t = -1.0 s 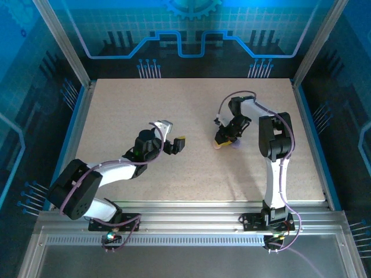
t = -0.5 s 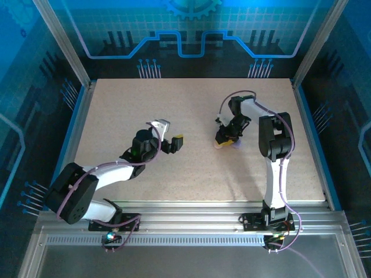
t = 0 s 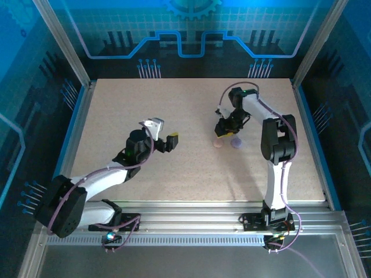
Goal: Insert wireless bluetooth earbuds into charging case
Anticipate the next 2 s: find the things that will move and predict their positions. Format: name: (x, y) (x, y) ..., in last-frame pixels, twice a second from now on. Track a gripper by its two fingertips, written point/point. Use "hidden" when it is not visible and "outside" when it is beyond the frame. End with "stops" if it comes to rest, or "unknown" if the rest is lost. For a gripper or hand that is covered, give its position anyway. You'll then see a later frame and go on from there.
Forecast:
robot's left gripper: (159, 126)/(176, 134) (125, 115)/(147, 117) (106, 134)/(128, 132) (115, 134)/(135, 132) (115, 132)/(135, 130)
robot's right gripper: (218, 137)/(225, 137) (225, 126)/(232, 123) (234, 136)/(253, 132) (236, 131)/(255, 127) (238, 132)/(257, 129)

